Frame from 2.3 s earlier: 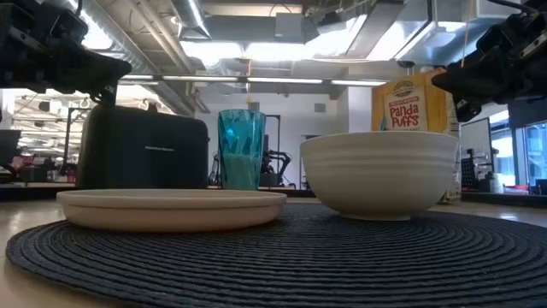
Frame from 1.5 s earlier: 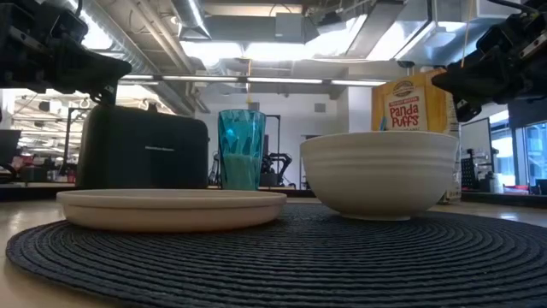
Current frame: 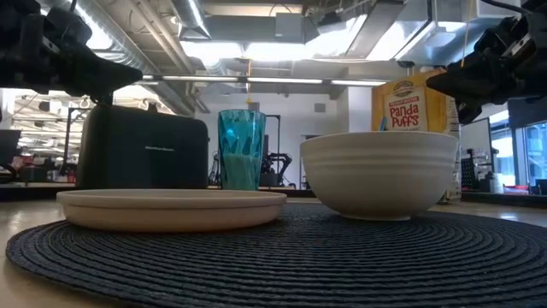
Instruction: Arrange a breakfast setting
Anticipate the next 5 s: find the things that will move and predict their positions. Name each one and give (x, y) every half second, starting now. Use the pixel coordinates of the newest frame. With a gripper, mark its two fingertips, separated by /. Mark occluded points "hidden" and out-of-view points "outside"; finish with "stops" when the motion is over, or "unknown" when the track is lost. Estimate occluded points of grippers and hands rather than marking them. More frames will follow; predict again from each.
robot's left gripper: (140, 75)/(140, 75) (146, 56)/(146, 56) (150, 25)/(150, 25) (212, 19)/(212, 19) (248, 42)/(256, 30) (278, 54)/(286, 44) (288, 80)/(295, 73) (297, 73)/(302, 67) (298, 72)/(304, 66) (301, 69)/(307, 65) (316, 72)/(322, 65)
robot's right gripper: (429, 84)/(429, 84) (421, 84)/(421, 84) (421, 88)/(421, 88) (422, 85)/(421, 93) (421, 81)/(421, 104) (425, 64)/(429, 84) (421, 19)/(434, 26) (447, 50)/(463, 56) (462, 97)/(476, 100) (451, 91)/(475, 96) (441, 82)/(464, 88)

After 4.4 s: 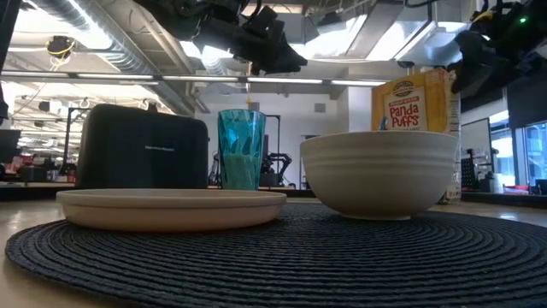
robot's left gripper: (302, 69)/(308, 64) (311, 73)/(316, 65) (342, 90)/(347, 83) (366, 100)/(374, 95) (375, 100)/(382, 97) (382, 62)/(387, 71) (383, 77)/(387, 86) (389, 77)/(392, 86) (387, 87)/(395, 91) (387, 106)/(394, 107) (400, 81)/(414, 77)
robot's right gripper: (452, 92)/(475, 96) (443, 84)/(466, 89) (436, 85)/(461, 89) (431, 87)/(456, 91) (429, 94)/(453, 99) (429, 94)/(452, 98) (413, 94)/(432, 99) (405, 100)/(418, 103) (408, 87)/(424, 89) (411, 87)/(427, 90) (410, 80)/(426, 85)

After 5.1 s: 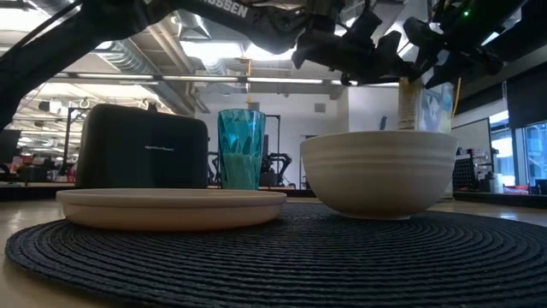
yellow Panda Puffs cereal bag: (424, 133) (424, 134) (424, 134) (425, 134) (429, 132) (428, 131) (418, 131) (418, 122) (424, 117) (426, 119) (429, 121)
robot's left gripper: (403, 77)/(418, 72) (398, 89)/(414, 86) (399, 91)/(417, 86) (401, 92)/(419, 87) (401, 91)/(420, 86) (398, 91)/(418, 87) (399, 92)/(419, 89) (381, 91)/(397, 90) (370, 78)/(383, 71) (393, 61)/(401, 55) (386, 92)/(401, 90)
robot's right gripper: (410, 81)/(425, 87) (414, 37)/(428, 45) (438, 58)/(456, 62) (434, 84)/(460, 88) (444, 97)/(451, 97) (433, 88)/(433, 89) (423, 83)/(423, 83) (414, 72)/(414, 72) (417, 42)/(417, 42) (416, 41)/(416, 41) (416, 48)/(416, 48)

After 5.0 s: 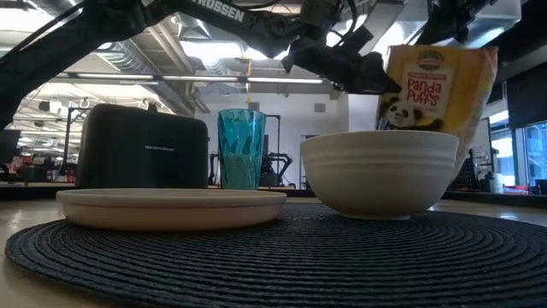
yellow Panda Puffs cereal bag: (429, 121) (402, 141) (401, 141) (403, 140) (403, 140) (403, 140) (404, 140) (406, 138) (373, 86) (340, 35) (318, 3)
robot's left gripper: (386, 92)/(401, 90) (382, 93)/(398, 93) (388, 91)/(404, 92) (371, 72)/(378, 63) (346, 90)/(358, 80) (359, 123)/(372, 117) (377, 135)/(392, 130) (386, 125)/(387, 125) (342, 41)/(342, 41) (305, 6)/(305, 6) outside
robot's right gripper: (416, 48)/(416, 48) (429, 77)/(429, 77) (420, 74)/(420, 74) (419, 71)/(419, 71) (417, 71)/(417, 71) (417, 70)/(417, 70) (417, 70)/(417, 70) (413, 62)/(413, 63) (418, 9)/(425, 20) (369, 4)/(376, 28) (341, 2)/(342, 17)

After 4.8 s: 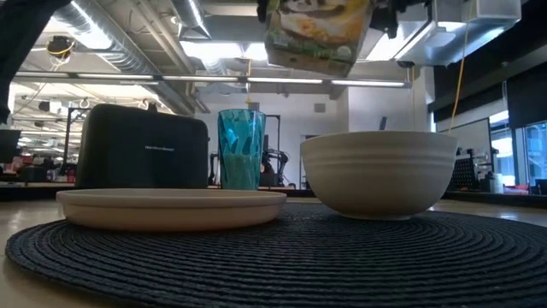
yellow Panda Puffs cereal bag: (320, 4) (315, 0) (325, 0) hidden hidden (318, 0) hidden hidden (261, 24) (268, 29) (283, 31)
robot's right gripper: outside/(349, 25) outside outside outside outside outside outside/(420, 3) outside/(424, 3) outside/(427, 14) (437, 2)/(436, 26) (437, 2)/(436, 26)

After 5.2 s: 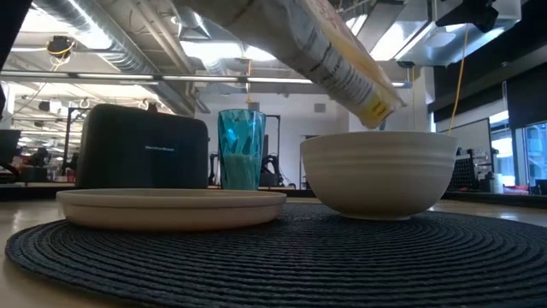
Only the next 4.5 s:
yellow Panda Puffs cereal bag: (289, 30) (303, 29) (295, 33) (299, 35) (302, 38) (306, 41) (315, 37) (319, 37) (322, 40) (325, 43)

